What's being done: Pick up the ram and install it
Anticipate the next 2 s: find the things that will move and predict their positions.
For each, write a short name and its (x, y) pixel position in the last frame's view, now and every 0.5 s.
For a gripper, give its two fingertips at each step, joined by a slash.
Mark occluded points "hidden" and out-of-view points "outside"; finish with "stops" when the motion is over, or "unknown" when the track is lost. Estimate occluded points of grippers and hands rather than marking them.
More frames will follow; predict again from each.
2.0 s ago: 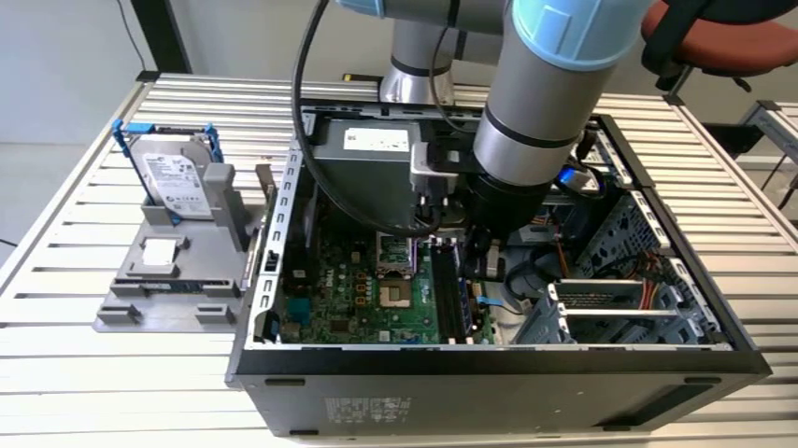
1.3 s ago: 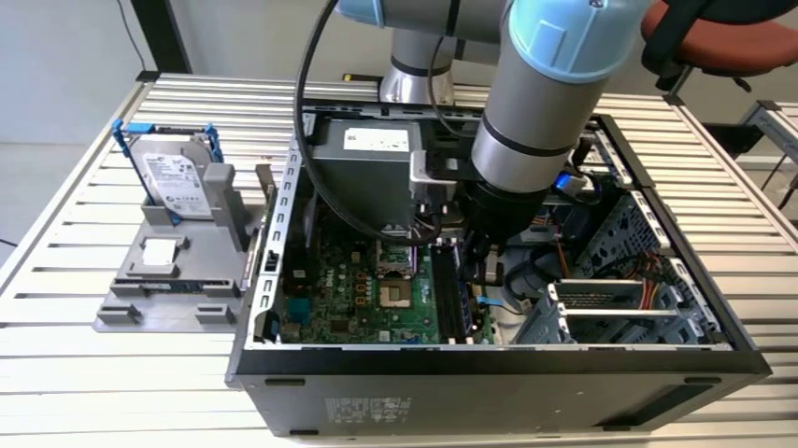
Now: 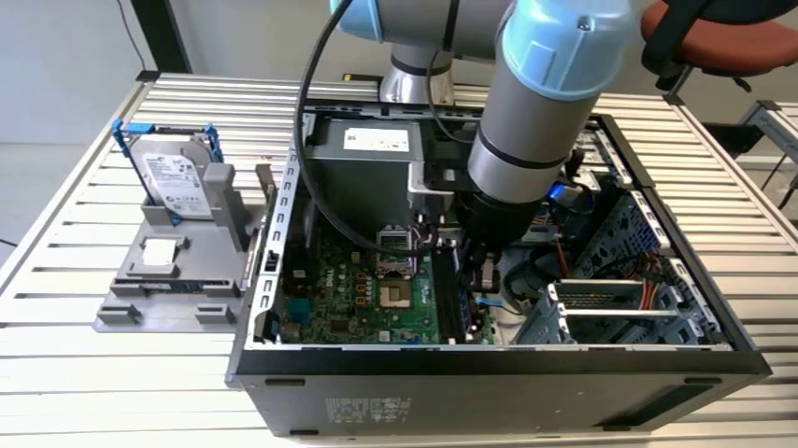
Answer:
gripper: (464, 285)/(464, 285) (463, 285)/(463, 285) (467, 276)/(467, 276) (471, 265)/(471, 265) (476, 251)/(476, 251)

